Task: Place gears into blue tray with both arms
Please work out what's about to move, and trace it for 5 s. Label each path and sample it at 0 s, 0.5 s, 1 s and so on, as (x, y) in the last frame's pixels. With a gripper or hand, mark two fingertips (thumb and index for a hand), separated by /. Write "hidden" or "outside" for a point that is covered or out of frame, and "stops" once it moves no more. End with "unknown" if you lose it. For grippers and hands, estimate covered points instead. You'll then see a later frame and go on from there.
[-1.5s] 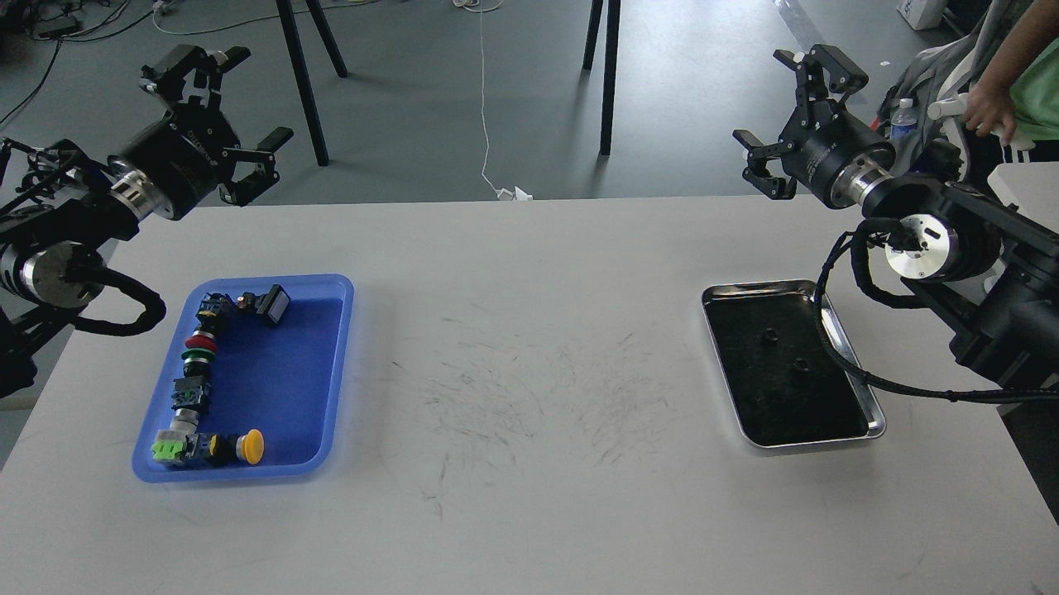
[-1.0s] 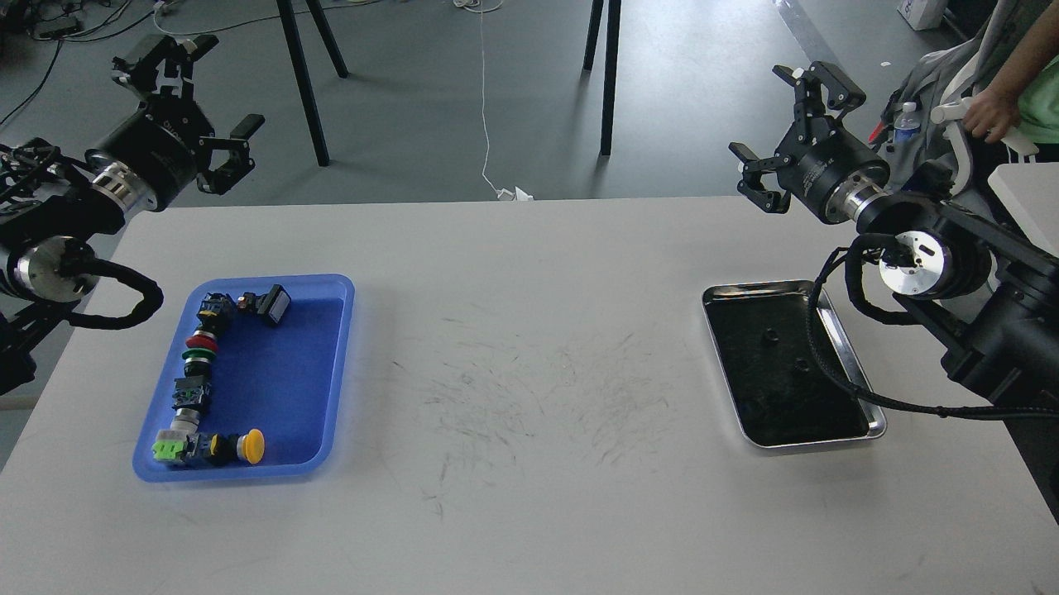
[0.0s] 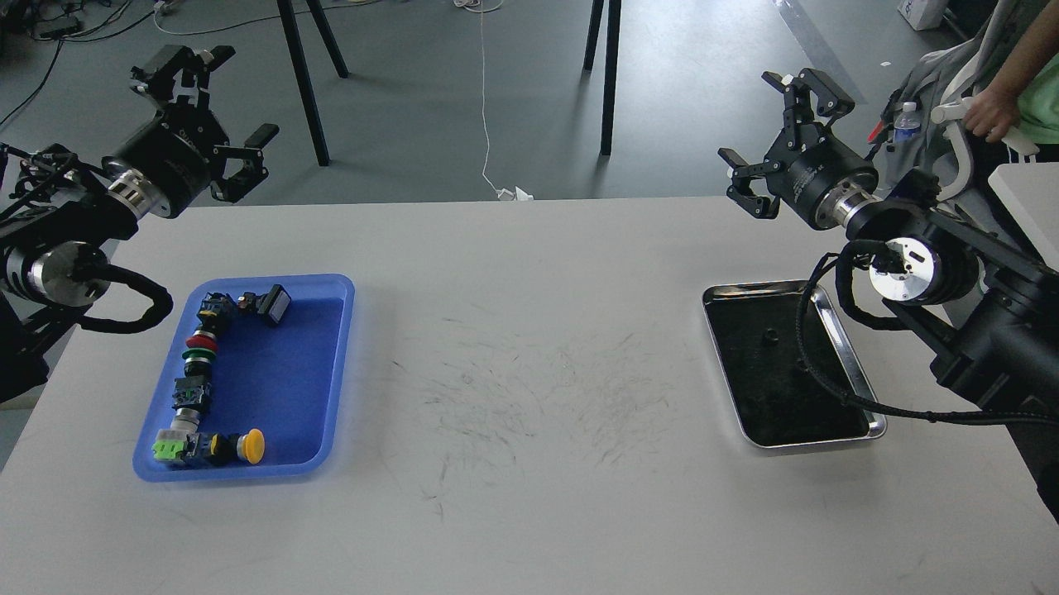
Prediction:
person's hand: (1011, 132)/(991, 140) (1010, 132)/(990, 140) (1009, 132)/(990, 139) (1003, 121)/(983, 129) (996, 109)/(973, 116) stops
robot's left gripper: (226, 54)/(270, 125) (228, 57)/(272, 127) (234, 61)/(276, 131) (244, 60)/(287, 130) (246, 66)/(289, 135) (251, 67)/(294, 136) (255, 71)/(297, 140) (251, 79)/(294, 146) (246, 80)/(290, 147) (246, 86)/(288, 153) (245, 99)/(286, 164)
robot's right gripper: (770, 78)/(728, 147) (769, 84)/(728, 152) (789, 117)/(763, 187) (788, 143)/(800, 207) (776, 178)/(816, 216) (773, 284)/(827, 273) (763, 329)/(810, 300) (763, 354)/(800, 321) (756, 360)/(787, 332) (758, 353)/(789, 326) (761, 354)/(783, 334)

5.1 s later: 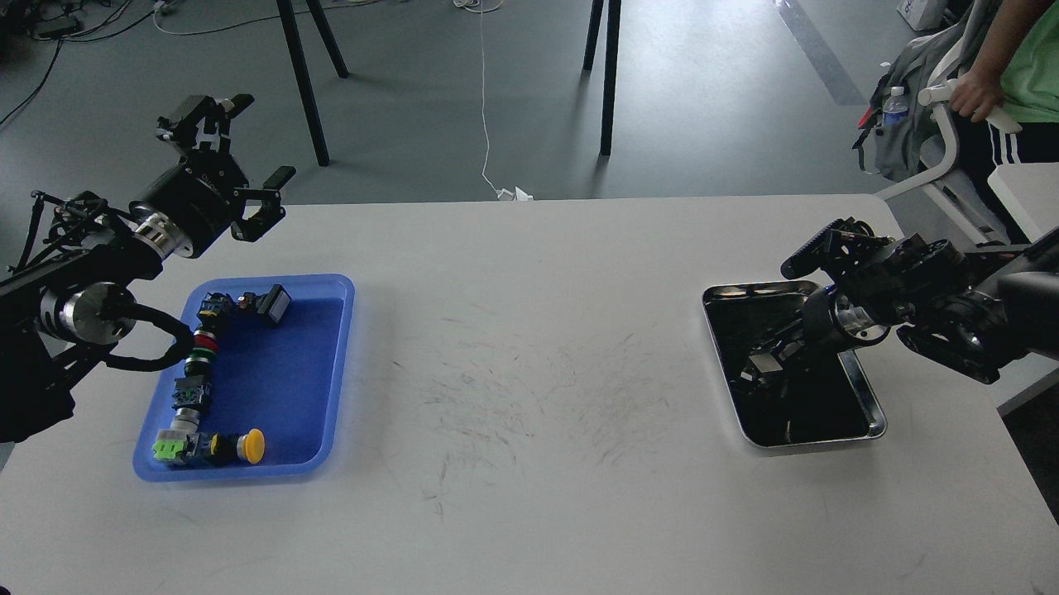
small black gear: (769, 337) (766, 339) (763, 340) (722, 303) (608, 243) (500, 256) (458, 313) (428, 365) (433, 395) (442, 434) (452, 484)
robot's left gripper: (245, 101)/(287, 166) (247, 106)/(288, 171) (249, 108)/(290, 173) (244, 107)/(285, 172) (230, 108)/(272, 173) (201, 101)/(246, 167) (188, 97)/(233, 164) (178, 93)/(224, 161) (177, 90)/(225, 157) (162, 86)/(211, 154) (160, 83)/(210, 151)
robot's right gripper: (762, 353)/(783, 334) (764, 346)/(778, 333) (767, 345)/(770, 342) (740, 310)/(741, 310) (584, 230)/(585, 229) (511, 248)/(512, 247) (450, 316)/(450, 315) (417, 375)/(418, 374) (426, 405)/(426, 403) (421, 423)/(436, 394) (413, 397)/(437, 358)

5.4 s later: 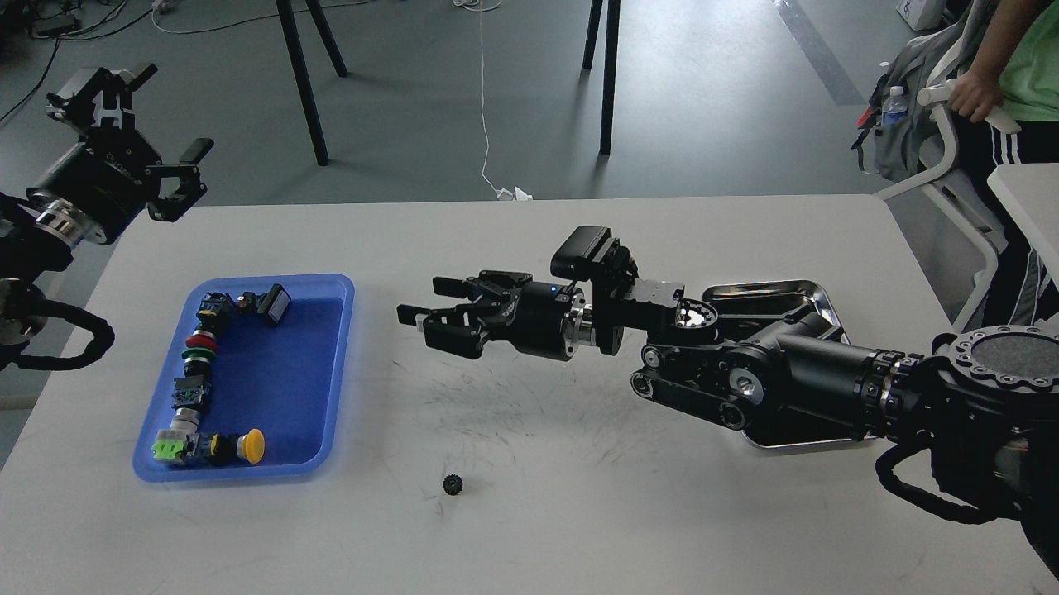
robot's left gripper: (139, 66)/(198, 134) (132, 80)/(196, 145) (152, 90)/(211, 153) (195, 129)/(223, 201) (164, 135)/(181, 211) (229, 201)/(213, 252) (306, 311)/(264, 305) (332, 308)/(295, 294) (344, 417)/(309, 372) (353, 458)/(323, 402) (365, 461)/(336, 405)
robot's right gripper: (401, 305)/(437, 276) (441, 93)/(481, 116) outside/(596, 51) outside/(682, 46) (730, 14)/(722, 77) (762, 24)/(749, 87) (780, 24)/(763, 87) (805, 59)/(782, 120) (810, 87)/(787, 146) (820, 103)/(797, 161) (830, 122)/(804, 181)

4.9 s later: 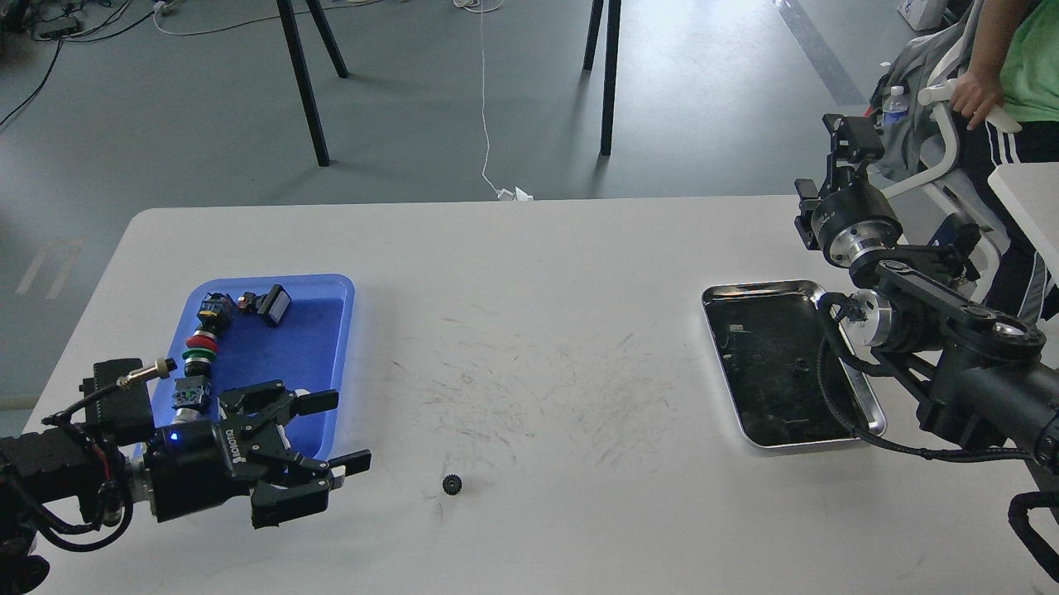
robot's left gripper: (369, 458)/(339, 404) (357, 503)/(335, 434) (389, 519)/(372, 446) (436, 511)/(417, 442) (445, 508)/(425, 442) (471, 514)/(451, 452) (479, 513)/(460, 458) (487, 513)/(468, 463) (482, 503)/(466, 463) (473, 501)/(460, 466) (474, 501)/(462, 472)
robot's right gripper: (831, 120)/(805, 178) (828, 126)/(802, 184) (833, 139)/(808, 197) (834, 144)/(810, 202) (846, 163)/(818, 220) stops

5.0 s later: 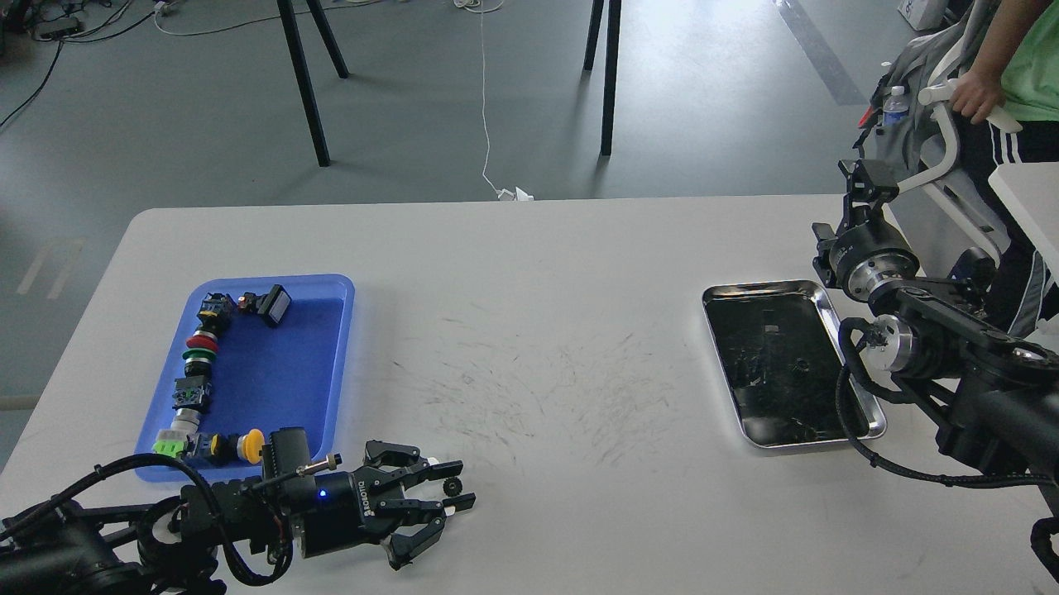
small black gear: (452, 484) (452, 484) (452, 484) (419, 445) (378, 339) (328, 309) (297, 324) (287, 351) (288, 364) stops
robot's left gripper: (474, 501)/(463, 473) (469, 494)/(462, 476) (468, 491)/(462, 476) (436, 455)/(430, 440) (406, 356)/(398, 343) (347, 312)/(336, 301) (305, 317)/(291, 307) (303, 334)/(279, 317) (248, 286)/(212, 277) (165, 177)/(129, 208) (109, 108)/(107, 164)
robot's right gripper: (848, 164)/(823, 222) (847, 164)/(822, 221) (850, 167)/(825, 224) (847, 168)/(822, 225) (848, 166)/(823, 224) (840, 166)/(815, 223) (839, 162)/(814, 219) (838, 160)/(814, 218) (825, 152)/(799, 211) (791, 144)/(778, 204) (757, 174)/(777, 227)

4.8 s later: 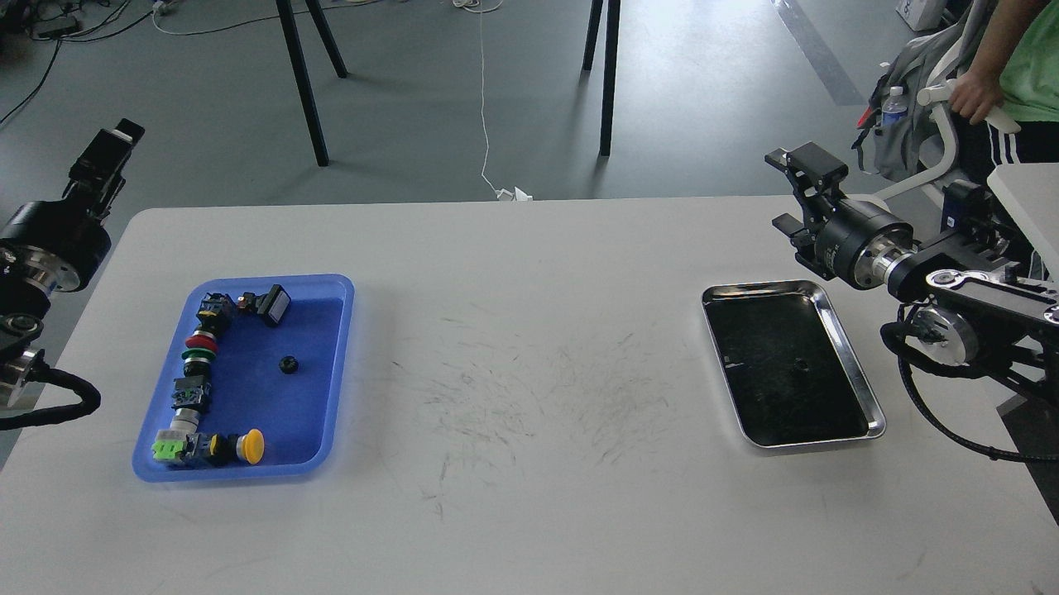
robot's left gripper: (126, 122)/(114, 172) (127, 93)/(150, 156) (121, 72)/(167, 138) (113, 88)/(156, 152) (131, 95)/(173, 158) (131, 97)/(173, 160) stops
robot's right gripper: (773, 157)/(779, 215) (754, 200)/(794, 233) (786, 262)/(843, 251) (819, 349)/(863, 304) (829, 370)/(866, 322) (795, 381)/(829, 336) (791, 401)/(818, 363) (797, 388)/(819, 359) (802, 381)/(820, 357) (791, 382)/(804, 363) (790, 380)/(802, 364)

